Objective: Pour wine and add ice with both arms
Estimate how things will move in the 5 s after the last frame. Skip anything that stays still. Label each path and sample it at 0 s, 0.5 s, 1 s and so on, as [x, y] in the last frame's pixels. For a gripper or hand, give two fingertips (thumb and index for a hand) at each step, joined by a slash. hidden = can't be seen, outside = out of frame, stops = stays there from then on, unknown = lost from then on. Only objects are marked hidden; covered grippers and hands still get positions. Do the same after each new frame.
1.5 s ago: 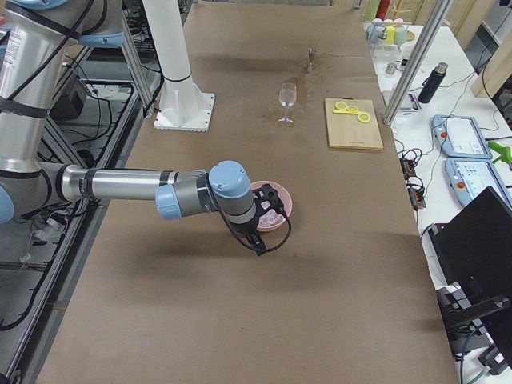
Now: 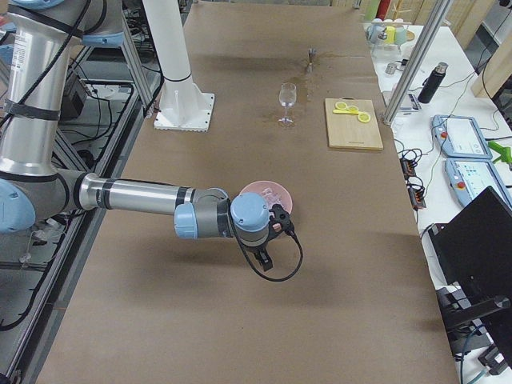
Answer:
robot's left gripper: outside/[274, 0] outside [283, 3]/[277, 6] [295, 10]/[288, 15] [301, 17]/[295, 23] [304, 32]/[298, 40] [302, 42]/[296, 49] [302, 51]/[296, 59] [309, 52]/[304, 60] [311, 56]/[307, 65] [312, 58]/[308, 67]
robot's right gripper: [249, 239]/[263, 264] [250, 230]/[263, 256] [243, 224]/[254, 250] [256, 215]/[263, 243] [264, 220]/[273, 245] stops

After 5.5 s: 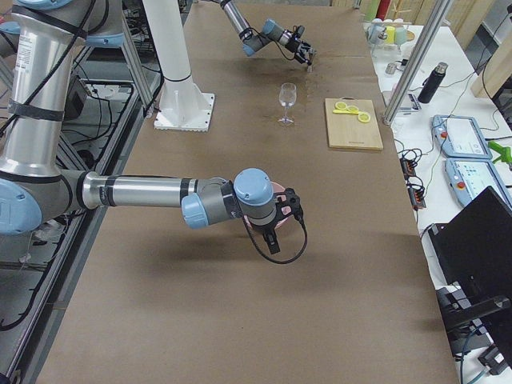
steel jigger: [311, 60] [311, 60] [311, 59] [313, 55] [314, 52] [315, 48] [315, 46] [313, 46] [311, 47] [310, 48] [307, 50]
robot's left gripper: [314, 57]/[310, 66] [315, 56]/[312, 66] [316, 60]/[314, 65] [316, 61]/[315, 63] [320, 58]/[319, 59] [321, 53]/[320, 55] [319, 55]/[318, 56] [318, 54]/[317, 56] [319, 50]/[317, 52] [318, 51]/[316, 53] [314, 58]/[312, 61]

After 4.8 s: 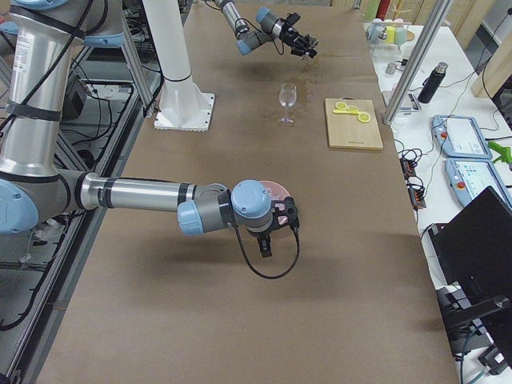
steel jigger: [309, 49] [304, 54] [299, 59] [294, 65] [292, 68] [293, 68] [293, 69] [292, 67] [291, 64] [289, 62] [297, 54]
robot's left gripper: [315, 56]/[313, 58] [312, 63]/[310, 66] [304, 72]/[301, 75] [300, 76]/[297, 79] [301, 76]/[298, 80] [302, 75]/[300, 79] [305, 73]/[303, 77] [304, 72]/[302, 76] [302, 70]/[300, 73] [300, 64]/[298, 68] [307, 57]/[305, 61]

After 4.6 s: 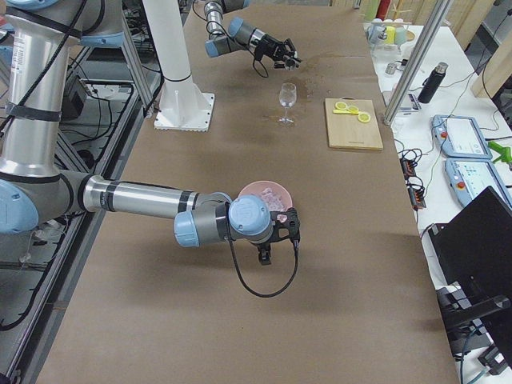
steel jigger: [289, 62] [298, 53] [307, 44] [319, 40] [328, 39] [329, 40] [330, 41] [329, 42] [332, 44] [337, 47] [343, 49]
robot's left gripper: [301, 63]/[299, 67] [308, 56]/[307, 59] [314, 50]/[314, 52] [324, 42]/[324, 45] [333, 43]/[334, 45] [336, 41]/[337, 43] [334, 45]/[335, 47] [332, 48]/[333, 49] [332, 49]/[333, 51] stops
robot's right gripper: [265, 226]/[268, 255] [269, 224]/[273, 252] [276, 217]/[282, 245] [280, 206]/[288, 234] [279, 205]/[287, 233] [276, 203]/[284, 231] [275, 199]/[284, 227] stops

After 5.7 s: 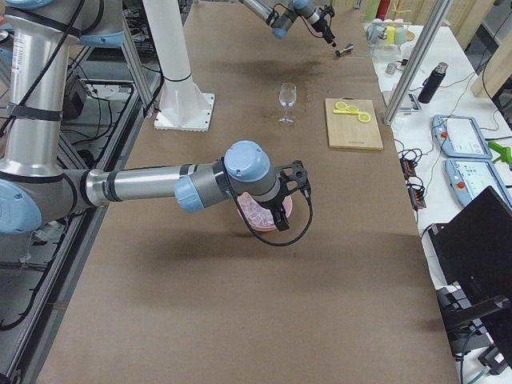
clear ice cube: hidden [270, 211] [270, 211] [270, 211] [270, 211] [270, 211] [266, 206] [268, 188] [280, 150] [281, 126] [283, 102]
robot's left gripper: [332, 38]/[333, 45] [327, 16]/[327, 22] [315, 11]/[317, 15] [311, 9]/[313, 13] [311, 9]/[313, 13] [311, 9]/[313, 13] [311, 9]/[313, 13] [311, 9]/[313, 13] [308, 9]/[309, 12] [303, 3]/[302, 9] outside
robot's right gripper: [278, 197]/[286, 224] [280, 199]/[288, 225] [270, 186]/[277, 211] [260, 187]/[270, 206] [257, 193]/[267, 211] [262, 199]/[271, 214] [263, 206]/[266, 210] [262, 194]/[265, 198] [284, 144]/[286, 148] [287, 107]/[288, 110] [285, 86]/[286, 90]

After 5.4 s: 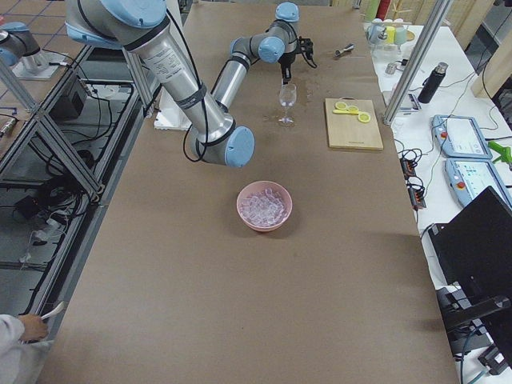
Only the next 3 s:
clear ice cube: [284, 82] [286, 83] [289, 92] [289, 96] [288, 99] stops
hand on the right: [42, 318]/[46, 327] [70, 249]/[71, 257] [91, 192]/[91, 200] [102, 159]/[103, 167] [112, 132]/[113, 140] [121, 104]/[123, 112] [129, 89]/[130, 96]
robot's right gripper: [285, 81]/[285, 85] [286, 82]/[287, 86] [288, 79]/[291, 93] [300, 111]/[306, 128] [308, 181]/[317, 202] [307, 223]/[316, 248] [306, 234]/[314, 261]

